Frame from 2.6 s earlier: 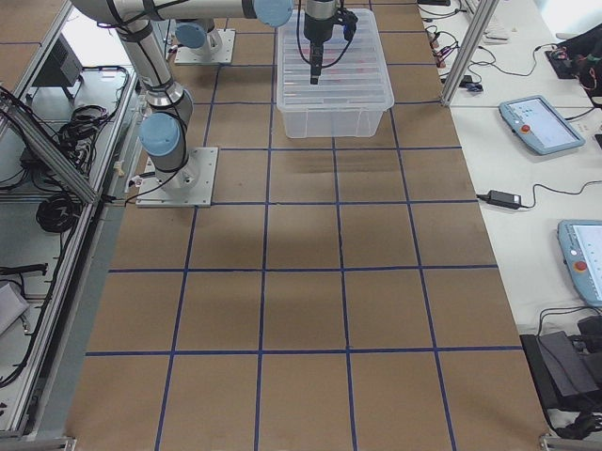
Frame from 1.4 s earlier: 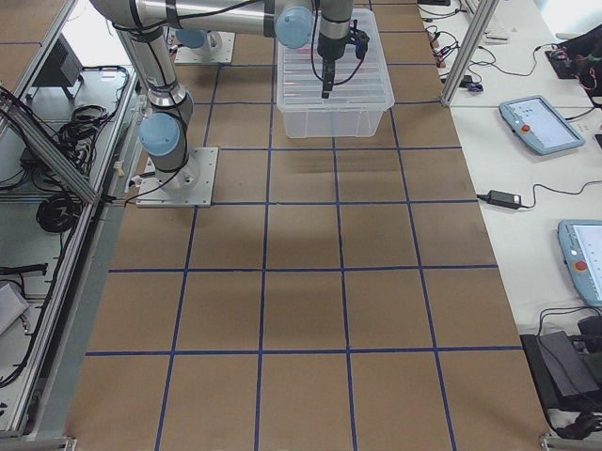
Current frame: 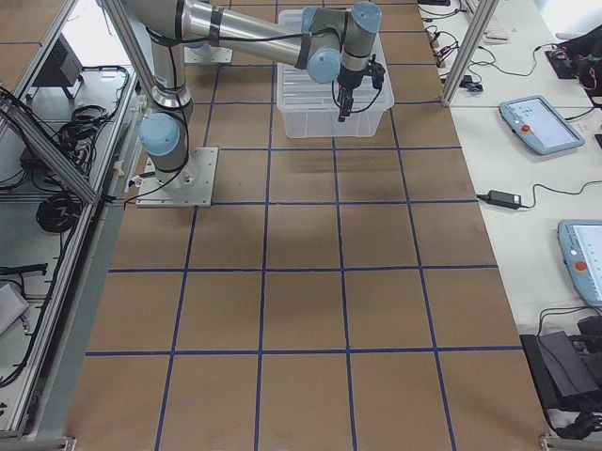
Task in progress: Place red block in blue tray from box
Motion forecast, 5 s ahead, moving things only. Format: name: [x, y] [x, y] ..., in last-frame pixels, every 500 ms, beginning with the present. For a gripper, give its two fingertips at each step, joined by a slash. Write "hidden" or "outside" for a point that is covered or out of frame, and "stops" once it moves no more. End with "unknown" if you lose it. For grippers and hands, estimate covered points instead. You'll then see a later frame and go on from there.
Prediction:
clear plastic box lid: [330, 57] [331, 58] [332, 60] [333, 65] [334, 75] [334, 82] [335, 87] [334, 90] [334, 91] stops
robot's left gripper: outside outside outside outside outside outside outside outside [329, 14]/[325, 25] [329, 26]/[326, 37] [327, 32]/[324, 43]
robot's right gripper: [340, 102]/[341, 120] [340, 103]/[341, 122] [340, 106]/[341, 124] [344, 115]/[344, 134] [347, 125]/[348, 145] [349, 137]/[352, 156] [349, 142]/[354, 161] [349, 146]/[355, 165] [348, 148]/[354, 167] stops

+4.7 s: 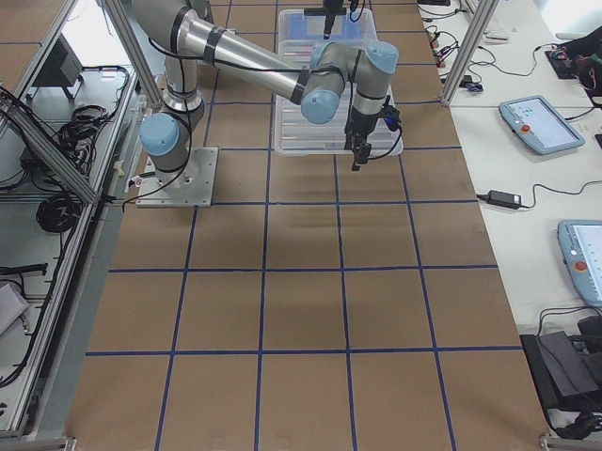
robot's left gripper: [329, 27]/[326, 38] [327, 35]/[325, 46] [327, 42]/[325, 53] [327, 46]/[325, 57] [330, 51]/[328, 62] [329, 54]/[328, 61] [332, 48]/[332, 53] [338, 20]/[338, 24] outside outside [330, 11]/[329, 15]
robot's right gripper: [348, 151]/[355, 170] [350, 154]/[358, 172] [350, 155]/[358, 173] [350, 152]/[358, 169] [350, 143]/[358, 161] [350, 130]/[358, 149] [347, 122]/[354, 141] [345, 122]/[353, 140] [345, 127]/[352, 146] [346, 144]/[351, 166] [347, 162]/[350, 185]

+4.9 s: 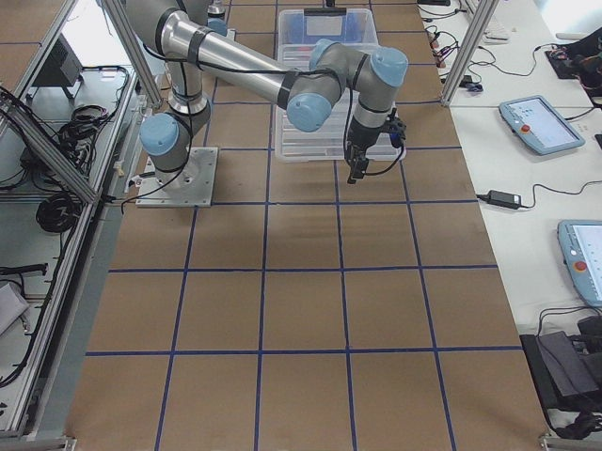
clear plastic box lid: [335, 99] [335, 99] [335, 98] [335, 98] [336, 88] [335, 78] [333, 67] [332, 61] stops
robot's left gripper: [331, 10]/[330, 14] [332, 6]/[331, 12] outside outside outside outside outside outside stops
robot's right gripper: [348, 161]/[351, 184] [344, 168]/[343, 192] [342, 169]/[340, 193] [341, 162]/[341, 186] [344, 151]/[344, 173] [345, 134]/[344, 154] [345, 119]/[342, 138] [344, 111]/[341, 130] [344, 108]/[340, 126] [346, 102]/[343, 120] [331, 79]/[326, 97]

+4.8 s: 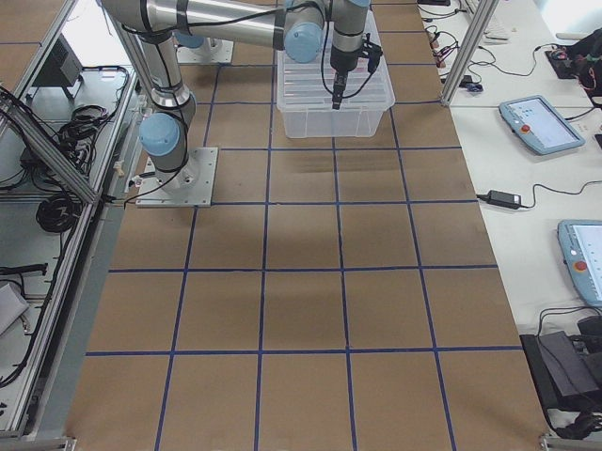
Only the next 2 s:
robot's right gripper: [341, 89]/[337, 108] [318, 63]/[314, 82] [309, 63]/[306, 81] stops

